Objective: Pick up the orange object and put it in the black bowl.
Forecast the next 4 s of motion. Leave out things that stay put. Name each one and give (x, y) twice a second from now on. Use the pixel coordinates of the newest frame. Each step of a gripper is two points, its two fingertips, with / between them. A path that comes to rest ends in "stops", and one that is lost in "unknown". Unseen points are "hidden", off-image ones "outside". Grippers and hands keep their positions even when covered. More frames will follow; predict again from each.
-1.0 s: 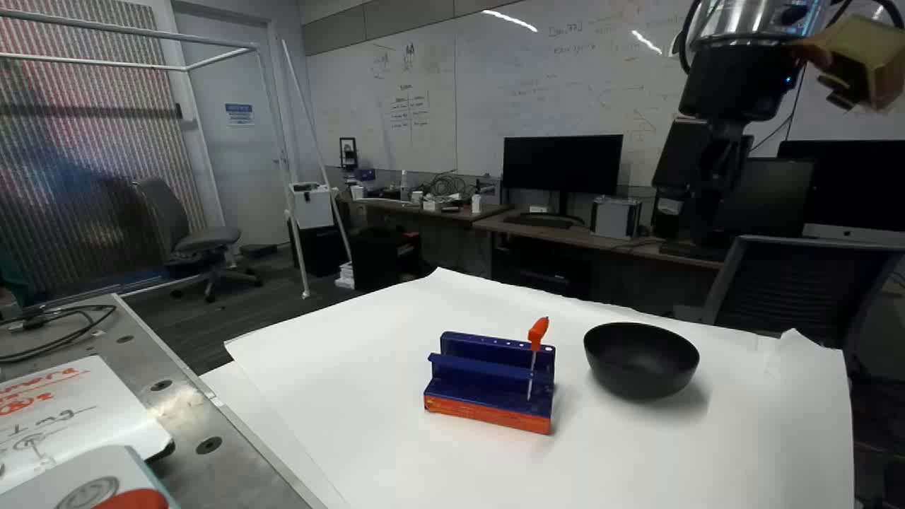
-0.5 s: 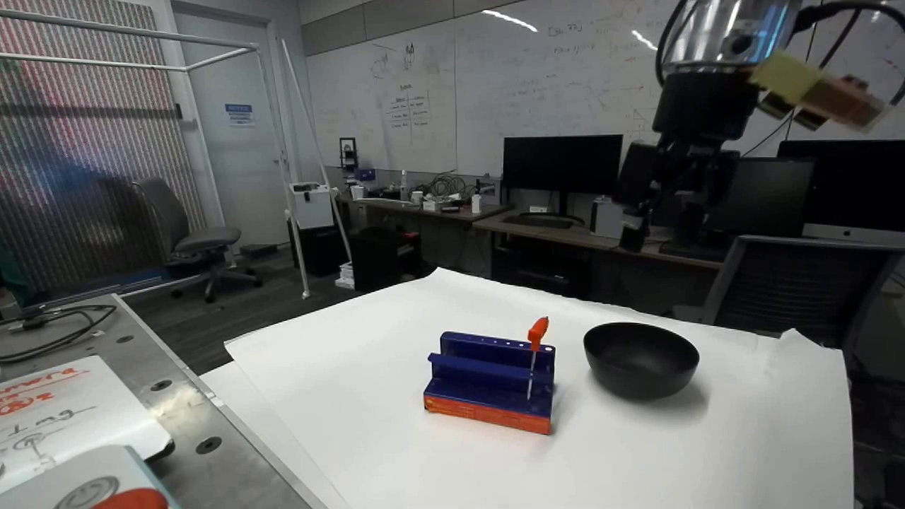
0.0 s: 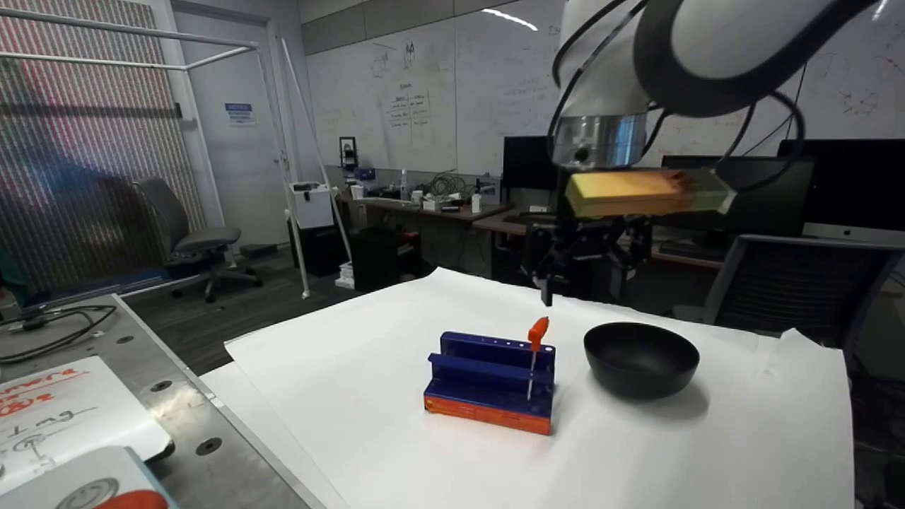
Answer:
orange-handled hex key: (536, 348) (536, 348) (524, 346) (512, 344) (521, 323) (571, 272) (617, 303) (619, 336) (611, 353)
gripper: (612, 296)/(548, 304) (569, 324)/(505, 328) (534, 332)/(500, 332) (520, 330)/(507, 330) (524, 304)/(510, 304) (581, 243)/(565, 245) (618, 291)/(604, 295) (618, 324)/(605, 328) (624, 314)/(581, 327)

